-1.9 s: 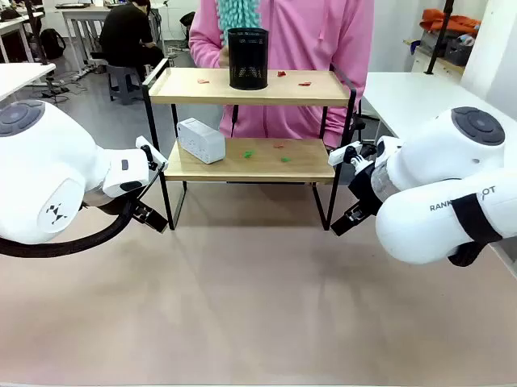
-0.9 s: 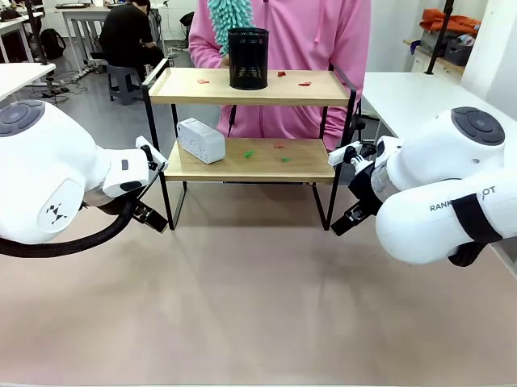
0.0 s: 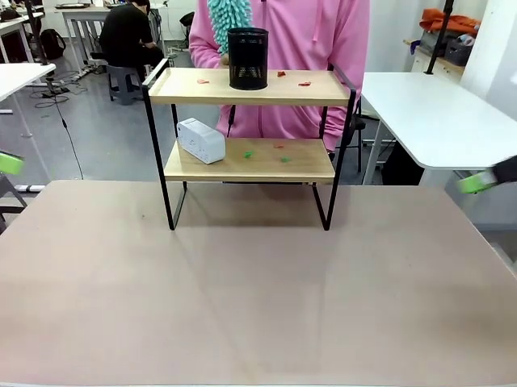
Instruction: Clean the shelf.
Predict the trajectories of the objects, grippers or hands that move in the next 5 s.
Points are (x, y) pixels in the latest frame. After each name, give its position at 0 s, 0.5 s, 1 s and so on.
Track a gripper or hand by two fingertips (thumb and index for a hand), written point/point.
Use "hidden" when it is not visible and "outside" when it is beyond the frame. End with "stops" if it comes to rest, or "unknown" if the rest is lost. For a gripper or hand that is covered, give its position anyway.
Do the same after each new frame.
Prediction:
turquoise microfiber duster: (229, 6) (225, 5) (192, 11) (118, 61) (107, 85) (105, 85) (104, 83) (102, 82) stops
hand on the left: (231, 50)/(244, 55) (225, 48)/(239, 53) (200, 45)/(215, 55) (160, 48)/(168, 65) (145, 64)/(155, 79) (144, 63)/(153, 79) (142, 61)/(152, 77) stops
robot's left gripper: (12, 171)/(16, 166) outside outside outside outside outside (8, 70)/(34, 115) (23, 76)/(43, 121) (33, 71)/(53, 118) (64, 66)/(79, 115) (65, 67)/(79, 114)
robot's right gripper: (480, 188)/(469, 186) outside outside outside stops

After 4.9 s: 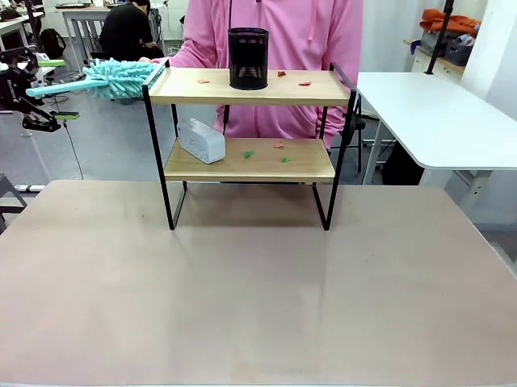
turquoise microfiber duster: (101, 80) (99, 78) (99, 78) (98, 77) (74, 59) (49, 41) (25, 24) (20, 20) (27, 30) (42, 69) (44, 100)
white rectangular box: (200, 140) (200, 140) (200, 140) (200, 140) (200, 140) (200, 140) (200, 140) (200, 140) (200, 140) (217, 117) (232, 69)
hand on the left: (141, 60)/(150, 76) (140, 59)/(149, 74) (139, 58)/(149, 74) (138, 56)/(148, 72) outside outside outside outside (212, 127)/(175, 124) (222, 106)/(200, 123) (225, 70)/(227, 86)
robot's left gripper: (64, 68)/(79, 115) (74, 77)/(82, 103) (77, 76)/(83, 96) (80, 84)/(82, 90) (65, 74)/(67, 80) outside outside outside outside outside outside

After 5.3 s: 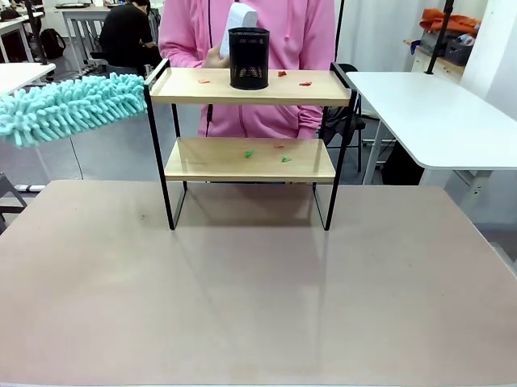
turquoise microfiber duster: (40, 113) (40, 113) (35, 79) (37, 106) (41, 147) (54, 182) (100, 187) (144, 181) (175, 168) (190, 159) (204, 160)
white rectangular box: (238, 31) (238, 32) (238, 30) (247, 28) (259, 26) (269, 24) (270, 23) (270, 23) (270, 23) (272, 23) (274, 25)
hand on the left: (224, 44)/(242, 50) (224, 44)/(242, 50) (223, 44)/(241, 49) (233, 42)/(251, 46) (246, 39)/(264, 43) (256, 37)/(274, 40) (257, 37)/(275, 39) (257, 36)/(275, 39) (258, 36)/(275, 38) (258, 36)/(277, 39) (261, 36)/(281, 40)
robot's left gripper: outside outside outside outside outside outside (37, 209)/(40, 215) (88, 202)/(89, 207) (146, 191)/(146, 196) (172, 184)/(171, 188) (197, 187)/(194, 190)

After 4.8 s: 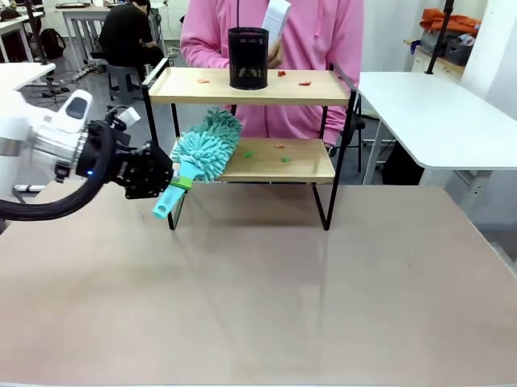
turquoise microfiber duster: (200, 160) (208, 162) (210, 167) (214, 165) (231, 166) (247, 167) (267, 172) (271, 185) (245, 193) (208, 217) (178, 217)
white rectangular box: (273, 24) (276, 26) (277, 27) (279, 28) (282, 27) (284, 26) (287, 25) stops
green paper scrap: (248, 153) (248, 153) (248, 153) (251, 153) (264, 155) (277, 156) (300, 160) hidden (293, 228) hidden (293, 228)
green paper scrap: (285, 160) (285, 160) (285, 160) (285, 160) (285, 160) (285, 160) (301, 164) (312, 230) (303, 231) stops
orange paper scrap: (279, 146) (279, 146) (279, 146) (279, 146) (283, 146) (286, 146) (305, 148) (334, 161) (334, 168) (349, 211) (355, 228)
hand on the left: (259, 36)/(279, 40) (262, 36)/(282, 41) (264, 35)/(284, 41) (265, 35)/(286, 42) (267, 34)/(288, 41) (269, 33)/(291, 40) (272, 31)/(293, 38) (275, 31)/(295, 40) stops
robot's left gripper: (189, 186)/(187, 190) (204, 192)/(201, 195) (204, 196)/(200, 198) (208, 201)/(204, 203) (224, 195)/(219, 196) (245, 202)/(240, 204) (257, 207)/(253, 208) (249, 218)/(245, 218) (208, 226)/(205, 226) (152, 246)/(150, 246) (139, 242)/(138, 243)

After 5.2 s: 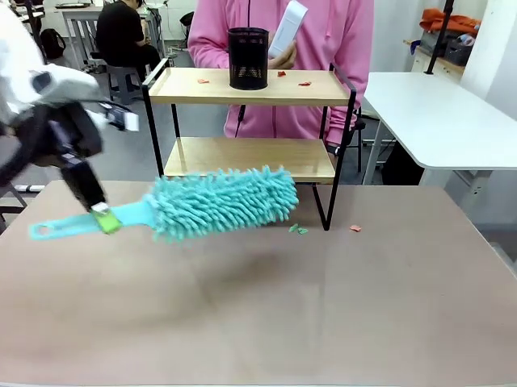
turquoise microfiber duster: (168, 211) (62, 118) (6, 85) (6, 95) (5, 94) (5, 94) (5, 94) (5, 59) (39, 11) (92, 25) (97, 31)
white rectangular box: (288, 29) (285, 28) (276, 44) (242, 114) (201, 139) stops
black mesh pen holder: (248, 59) (248, 59) (248, 59) (248, 59) (248, 59) (252, 41) (257, 23) (270, 25) (258, 21) (259, 26) (261, 26)
hand on the left: (273, 32)/(295, 42) (270, 33)/(291, 41) (264, 46)/(277, 57) (243, 103)/(223, 123) (215, 131)/(179, 135) (246, 77)/(212, 68) (278, 23)/(246, 2) (282, 12)/(265, 8) (269, 7)/(256, 3) (268, 10)/(258, 8) (271, 11)/(261, 10)
robot's left gripper: (107, 230)/(108, 231) outside outside outside outside outside outside outside (21, 23)/(20, 30) (79, 61)/(76, 64) (76, 63)/(73, 66)

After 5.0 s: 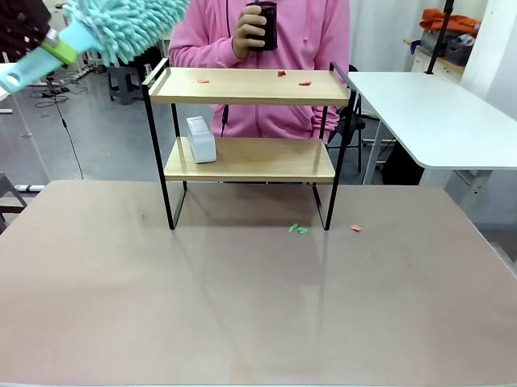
turquoise microfiber duster: (97, 31) (146, 64) (160, 68) (171, 76) (199, 73) (230, 74) (237, 78) (232, 85) (199, 100) (169, 86) (150, 81)
black mesh pen holder: (261, 26) (284, 21) (296, 20) (302, 21) stops
orange paper scrap: (203, 81) (202, 79) (200, 75) hidden hidden hidden hidden hidden (299, 168) stops
red paper scrap: (281, 73) (281, 73) (281, 73) (281, 73) (281, 73) (290, 75) (308, 82) (330, 91) (311, 235) stops
red paper scrap: (305, 84) (305, 84) (305, 84) (305, 84) (305, 84) (305, 84) (311, 88) (321, 95) (288, 258) stops
hand on the left: (271, 11)/(261, 10) (294, 7)/(287, 3) (307, 6)/(300, 2) (312, 7)/(305, 3) (314, 8)/(308, 5) (316, 10)/(310, 7) (317, 11)/(311, 8) (317, 11)/(311, 8) (316, 10)/(309, 8) stops
robot's left gripper: (76, 63)/(73, 66) (130, 101)/(124, 103) (150, 91)/(144, 93) (157, 105)/(151, 106) (190, 96)/(184, 97) (220, 97)/(214, 98) (225, 104)/(219, 104) (197, 105)/(193, 105) (133, 112)/(133, 112) (105, 100)/(106, 102) (36, 75)/(38, 78)

